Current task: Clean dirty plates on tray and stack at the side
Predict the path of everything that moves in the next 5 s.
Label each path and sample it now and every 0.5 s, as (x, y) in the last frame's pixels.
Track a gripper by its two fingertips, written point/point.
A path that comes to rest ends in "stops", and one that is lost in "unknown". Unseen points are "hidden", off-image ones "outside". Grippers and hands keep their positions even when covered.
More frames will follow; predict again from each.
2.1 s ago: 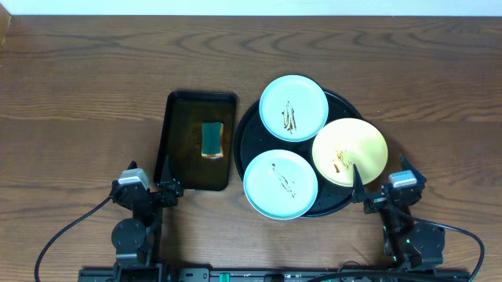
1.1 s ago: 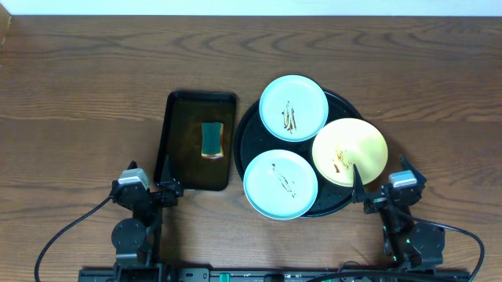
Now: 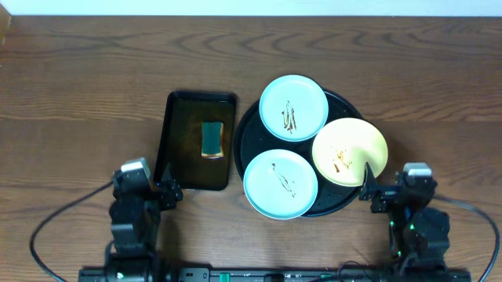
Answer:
robot's left gripper: (136, 174)/(167, 166) (138, 155)/(171, 148) (144, 130)/(176, 124) (190, 130)/(214, 129) (206, 145)/(222, 145) (200, 137)/(220, 137) (200, 139)/(220, 137) (206, 141)/(221, 139) (210, 141)/(222, 140) (214, 142)/(216, 142) (197, 136)/(198, 136)
robot's right gripper: (367, 164)/(410, 165) (365, 147)/(408, 147) (363, 141)/(406, 141) stops

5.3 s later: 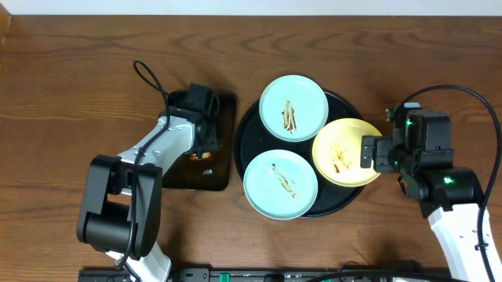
green and orange sponge: (201, 142) (202, 141) (206, 143) (203, 134) (203, 134) (203, 134) (197, 119) (191, 104) (188, 99) (195, 112) (208, 124)
robot's left gripper: (197, 145)/(199, 144) (199, 144)/(201, 144) (202, 143)/(203, 143) (198, 134)/(199, 134) (198, 134)/(199, 134) (198, 134)/(199, 134) (198, 134)/(199, 134) (183, 105)/(185, 105) (181, 98)/(182, 97) (189, 113)/(190, 112) (204, 136)/(206, 136)
robot's right gripper: (364, 142)/(407, 142) (364, 143)/(407, 143) (370, 145)/(410, 148) (388, 143)/(429, 153) (372, 149)/(397, 155) (371, 151)/(389, 155) (377, 152)/(377, 152) stops

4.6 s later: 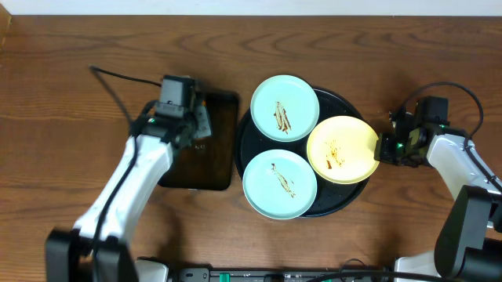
green and orange sponge: (197, 115) (211, 126) (279, 134) (334, 143) (343, 155) (339, 151) (324, 143) (340, 135) (341, 150) (314, 141) (267, 131)
robot's left gripper: (194, 123)/(196, 123) (209, 124)/(211, 124) (290, 119)/(291, 119) (335, 146)/(337, 146) (345, 160)/(346, 161) (333, 147)/(334, 148) (318, 139)/(320, 139) (338, 132)/(340, 133) (334, 153)/(336, 153) (321, 137)/(323, 137) (268, 133)/(269, 133)

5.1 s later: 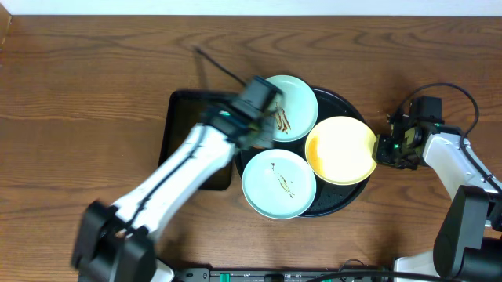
green and orange sponge: (261, 130) (212, 117) stops
yellow plate: (341, 150) (340, 150) (340, 150) (343, 151) (345, 141) (347, 130) (349, 120) (348, 118) (382, 116) (425, 124) (434, 134)
robot's left gripper: (255, 128)/(257, 128) (203, 114)/(205, 114) (202, 117)/(204, 117) stops
robot's right gripper: (375, 156)/(381, 157) (374, 153)/(375, 153) (374, 155)/(374, 155) (377, 154)/(377, 154) (401, 138)/(401, 138) (395, 124)/(395, 124) (377, 115)/(377, 115) (375, 111)/(375, 111) (416, 115)/(416, 115) (472, 140)/(472, 140) (469, 157)/(471, 159)

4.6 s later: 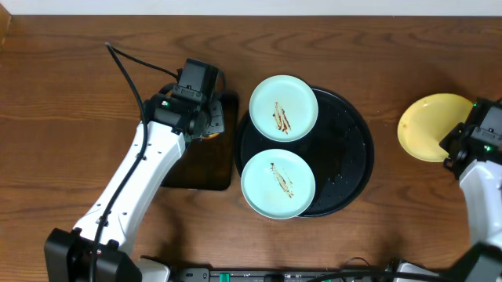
green and orange sponge: (209, 120) (209, 120) (209, 121) (212, 123) (223, 128) (264, 152) (300, 174) (306, 181) (303, 180) (287, 161) (298, 180)
yellow plate: (437, 128) (432, 137) stops
light blue plate: (278, 184) (278, 184) (278, 184) (279, 184) (283, 185) (286, 182) (289, 179) stops
robot's left gripper: (202, 120)/(204, 120) (202, 120)/(204, 120) (202, 120)/(204, 120) (201, 122)/(203, 122) (219, 128)/(221, 128) (266, 152)/(268, 152) (300, 175)/(302, 176) (304, 181)/(305, 181) (305, 184)/(306, 184) (282, 161)/(284, 161) (283, 172)/(284, 172)
robot's right gripper: (473, 147)/(473, 147) (460, 149)/(469, 158) (383, 135)/(395, 141) (318, 169)/(331, 169) (315, 183)/(315, 183) (320, 178)/(320, 178) (322, 178)/(322, 178) stops

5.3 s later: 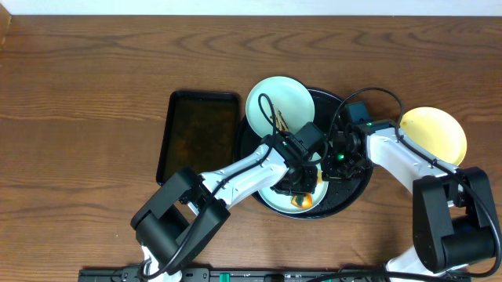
green and orange sponge: (304, 191) (300, 200) (285, 168) (265, 153) (217, 136) (205, 135) stops
light blue plate: (292, 179) (292, 179) (292, 179) (291, 177) (290, 176) (296, 173) (326, 146) (348, 124) (341, 124) (356, 120) (403, 111)
robot's left gripper: (302, 191)/(304, 191) (299, 200)/(300, 200) (283, 167)/(284, 167) (263, 150)/(264, 150) (212, 135)/(214, 134) (197, 133)/(199, 133) stops
robot's right gripper: (325, 179)/(325, 179) (325, 179)/(325, 179) (325, 179)/(325, 179) (322, 176)/(329, 176) (323, 174)/(323, 174) (331, 168)/(331, 168) (371, 128)/(371, 128) (373, 109)/(373, 109) (355, 110)/(355, 110) (361, 108)/(361, 108) (441, 109)/(441, 109)

